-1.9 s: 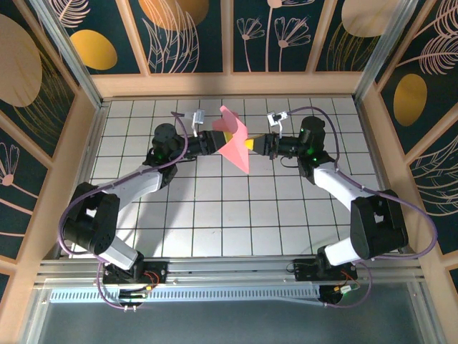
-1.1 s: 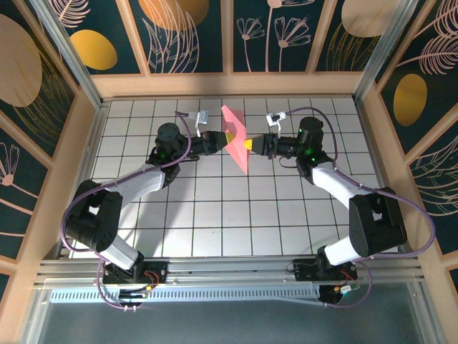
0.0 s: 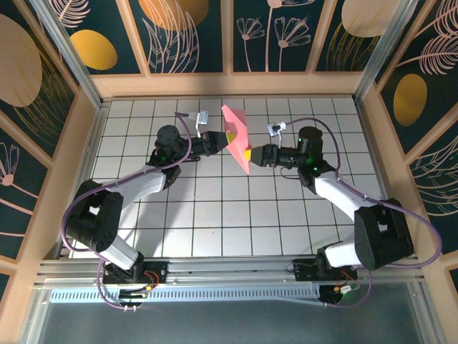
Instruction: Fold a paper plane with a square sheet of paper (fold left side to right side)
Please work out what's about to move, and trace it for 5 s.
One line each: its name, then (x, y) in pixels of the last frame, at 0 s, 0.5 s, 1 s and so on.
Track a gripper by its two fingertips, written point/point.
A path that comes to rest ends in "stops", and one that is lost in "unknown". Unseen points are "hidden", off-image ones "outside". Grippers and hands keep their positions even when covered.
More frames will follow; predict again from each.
pink paper sheet: (237, 138) (237, 138) hidden hidden hidden (259, 173) (259, 173) (259, 173) (259, 173) (259, 173) (250, 181)
robot's left gripper: (234, 136)/(234, 136) (235, 137)/(235, 137) (215, 131)/(223, 131) (179, 140)/(195, 139) (159, 141)/(178, 137) (162, 143)/(181, 140) (179, 149)/(197, 145) (216, 159)/(227, 155) (240, 165)/(250, 160) (249, 162)/(250, 161) (241, 164)/(241, 164)
robot's right gripper: (244, 154)/(248, 152) (244, 146)/(245, 145) (248, 141)/(248, 141) (262, 137)/(262, 137) (259, 159)/(259, 158) (251, 181)/(256, 178) (243, 167)/(260, 162) (276, 154)/(296, 160) (284, 156)/(298, 166) (286, 155)/(300, 165) (282, 154)/(294, 161)

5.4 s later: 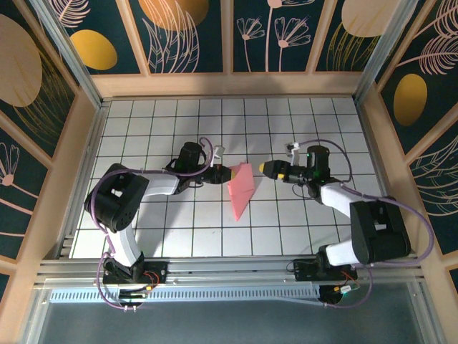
robot's left gripper: (234, 175)/(234, 175) (235, 175)/(235, 175) (234, 176)/(234, 176) (228, 173)/(233, 175) (209, 160)/(221, 164) (229, 183)/(242, 191) (237, 193)/(250, 202) (236, 191)/(247, 200) (236, 191)/(244, 196) (240, 194)/(242, 195) (246, 196)/(246, 196)
robot's right gripper: (261, 167)/(270, 170) (246, 181)/(254, 181) (245, 177)/(249, 176) (249, 175)/(249, 175) (250, 173)/(250, 173) (251, 173)/(251, 173) (252, 173)/(252, 173) (252, 174)/(252, 174) (252, 174)/(252, 174) (253, 174)/(253, 174) (283, 161)/(291, 166)

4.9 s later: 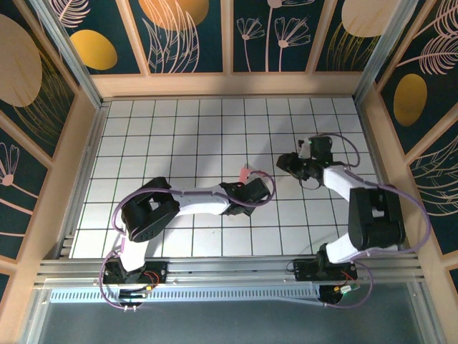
robot's left gripper: (245, 197)/(245, 197) (250, 192)/(250, 192) (250, 192)/(250, 192) (252, 190)/(252, 190) (253, 191)/(253, 191) (253, 193)/(253, 193) (253, 193)/(253, 193) (253, 193)/(253, 193) (253, 193)/(253, 193) (251, 193)/(255, 189) (248, 189)/(252, 185)
robot's right gripper: (276, 164)/(283, 168) (285, 164)/(294, 169) (274, 172)/(283, 176) (265, 175)/(271, 179) (263, 178)/(268, 181) (260, 178)/(266, 182) (257, 178)/(262, 182) stops

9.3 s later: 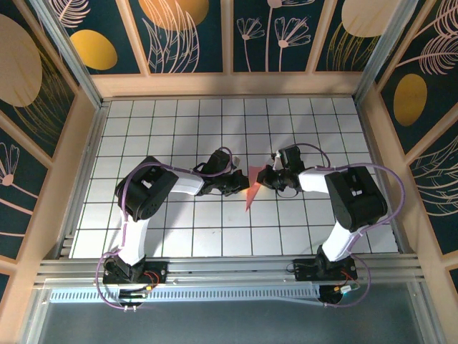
robot's left gripper: (249, 186)/(249, 186) (249, 186)/(249, 186) (237, 182)/(242, 180) (251, 179)/(252, 179) (256, 189)/(256, 188) (253, 197)/(253, 197) (253, 198)/(253, 198) (251, 196)/(252, 196) (249, 196)/(249, 196) stops

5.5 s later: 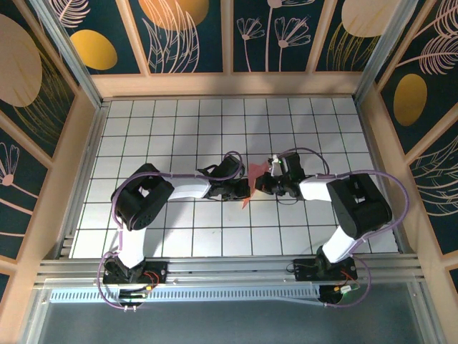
robot's right gripper: (255, 185)/(255, 185) (255, 181)/(255, 181) (261, 175)/(261, 175) (268, 166)/(268, 166) (275, 161)/(275, 161) (256, 180)/(256, 180) (251, 185)/(251, 185) stops

